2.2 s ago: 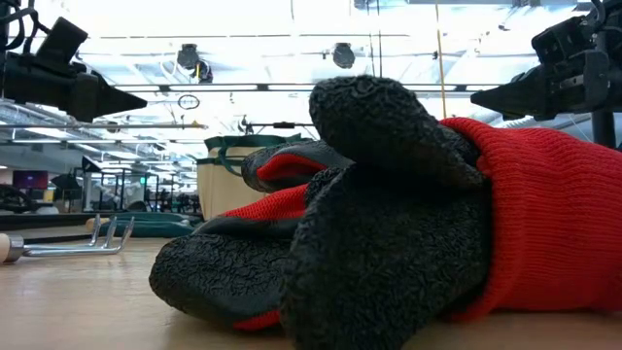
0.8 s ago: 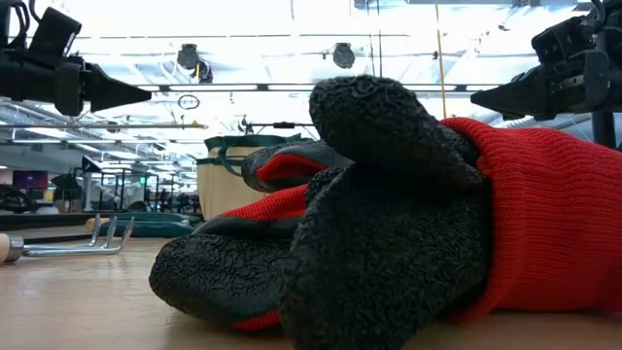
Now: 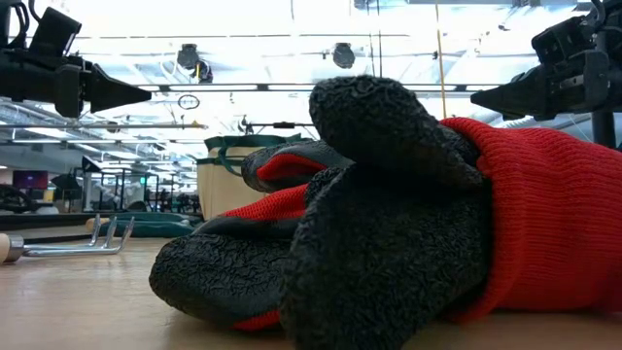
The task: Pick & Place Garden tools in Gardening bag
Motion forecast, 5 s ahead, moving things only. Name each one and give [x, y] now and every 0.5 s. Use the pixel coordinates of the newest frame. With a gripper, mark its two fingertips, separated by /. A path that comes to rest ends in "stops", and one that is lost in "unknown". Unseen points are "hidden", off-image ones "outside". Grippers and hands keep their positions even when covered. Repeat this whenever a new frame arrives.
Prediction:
robot's left gripper: [150, 92]/[150, 93] [150, 92]/[150, 93] [150, 92]/[150, 93] [150, 92]/[150, 93] [150, 91]/[150, 92] [149, 76]/[150, 76] [148, 70]/[148, 70] [144, 66]/[145, 65] [142, 46]/[143, 44] [145, 53]/[146, 51] [149, 41]/[149, 38]
robot's right gripper: [477, 102]/[477, 102] [477, 102]/[477, 102] [477, 102]/[477, 102] [477, 102]/[477, 102] [477, 102]/[477, 102] [477, 102]/[477, 102] [477, 102]/[477, 102] [475, 94]/[475, 94] [471, 44]/[471, 44] [461, 27]/[461, 27] [456, 14]/[452, 17]

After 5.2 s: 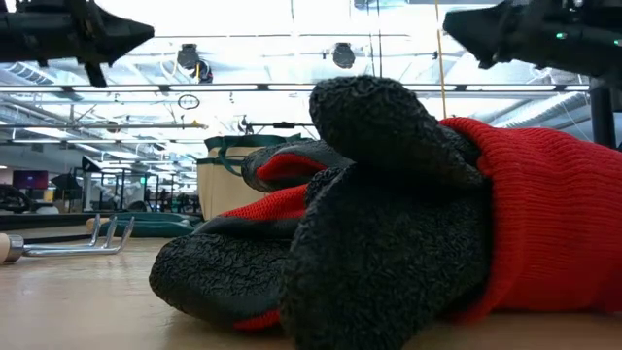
green spray bottle: hidden hidden hidden hidden hidden hidden [366, 19] [354, 39] [332, 72] [311, 105] [304, 122]
robot's left gripper: [153, 28]/[153, 25] outside [189, 35]/[190, 34] [186, 33]/[187, 32] [186, 33]/[187, 32] [186, 39]/[187, 38] [186, 39]/[187, 38] [188, 25]/[190, 23] [189, 28]/[190, 26] [189, 35]/[190, 34] [204, 39]/[204, 37]
robot's right gripper: [441, 12]/[439, 21] [426, 57]/[432, 62] [443, 99]/[454, 100] [459, 130]/[471, 129] [462, 137]/[468, 135] [456, 109]/[458, 109] outside outside [292, 31]/[293, 33] [299, 66]/[300, 67] [306, 83]/[307, 84]

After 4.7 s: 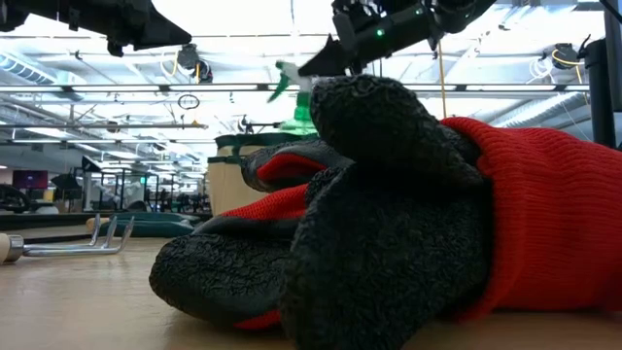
green spray bottle: [302, 119] [305, 123] [308, 128] [310, 131] [310, 131] [311, 133] [312, 134] [310, 132] [304, 122] [311, 139] [312, 151]
beige and green gardening bag: [278, 184] [281, 183] [283, 183] [285, 183] [285, 183] [286, 183] [285, 182] [281, 180] [273, 175] stops
robot's left gripper: [190, 36]/[191, 35] [221, 45]/[222, 44] [259, 100]/[260, 101] [259, 123]/[259, 124] [245, 135]/[242, 137] [256, 127]/[252, 131] [250, 143]/[244, 147] [240, 145]/[240, 145] [226, 137]/[226, 137] [225, 122]/[225, 121] [221, 126]/[221, 126]
robot's right gripper: [301, 74]/[303, 75] [306, 83]/[307, 84] [306, 83]/[307, 84] [306, 83]/[307, 84] [305, 83]/[306, 84] [307, 87]/[308, 88] [307, 86]/[308, 87] [306, 86]/[308, 88] [298, 71]/[299, 72] [304, 95]/[306, 96] [315, 116]/[318, 117]

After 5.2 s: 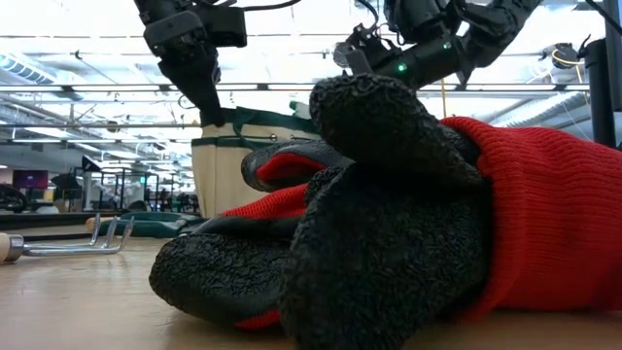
robot's left gripper: [223, 125]/[223, 125] [224, 126]/[223, 125] [235, 120]/[234, 119] [249, 106]/[248, 105] [273, 63]/[272, 61] outside [406, 19]/[407, 4] [393, 96]/[390, 81] [408, 78]/[406, 66] [401, 98]/[401, 89] [414, 52]/[416, 39]
robot's right gripper: [314, 112]/[318, 115] [311, 103]/[317, 106] [318, 62]/[317, 71] [368, 60]/[356, 76] [401, 57]/[374, 82] [375, 36]/[359, 57] [377, 38]/[360, 59] [370, 27]/[357, 53] outside/[341, 18] outside/[342, 21] outside/[342, 21]

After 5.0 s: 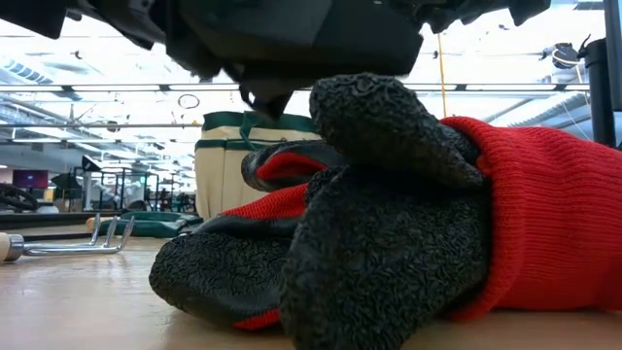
red and black gardening glove: [413, 220] [413, 220] [413, 220] [413, 220] [413, 220] [399, 220] [396, 223] [406, 219] [360, 158] [299, 83] [251, 23]
robot's left gripper: [414, 52]/[416, 39] [415, 37]/[415, 23] [419, 44]/[419, 26] [428, 1]/outside outside [392, 107]/[384, 59] [333, 215]/[319, 207] [343, 237]/[328, 238] [334, 274]/[333, 274] [230, 20]/[229, 18] [206, 10]/[206, 8]

